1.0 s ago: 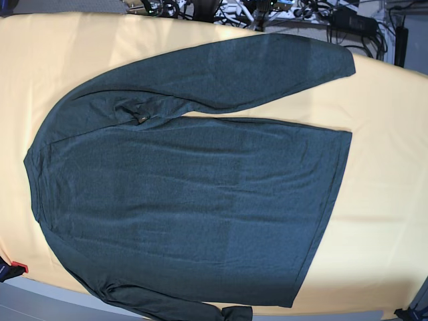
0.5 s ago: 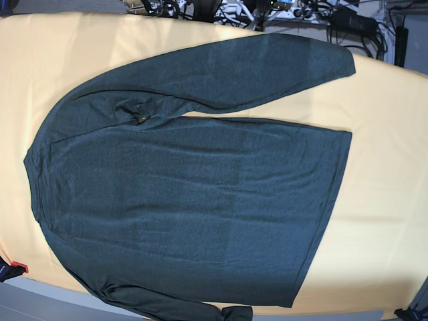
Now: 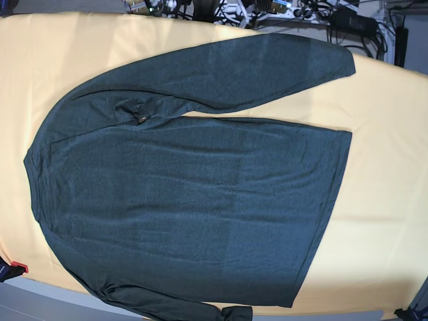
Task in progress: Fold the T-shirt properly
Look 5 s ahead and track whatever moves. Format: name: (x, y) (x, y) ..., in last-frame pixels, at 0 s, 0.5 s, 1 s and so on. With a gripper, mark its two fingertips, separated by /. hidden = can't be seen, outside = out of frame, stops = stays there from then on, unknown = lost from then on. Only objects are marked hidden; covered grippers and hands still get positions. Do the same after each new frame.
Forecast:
robot's left gripper: outside outside outside outside (314, 27)/(314, 27) (321, 50)/(321, 50) (373, 79)/(372, 79) (381, 58)/(380, 58) (382, 69)/(366, 72) (368, 74)/(351, 73) (363, 72)/(345, 71)
robot's right gripper: outside outside outside (103, 2)/(102, 3) (54, 38)/(53, 38) (56, 78)/(55, 79) (58, 82)/(57, 83) (59, 81)/(58, 81) (60, 77)/(59, 78) stops

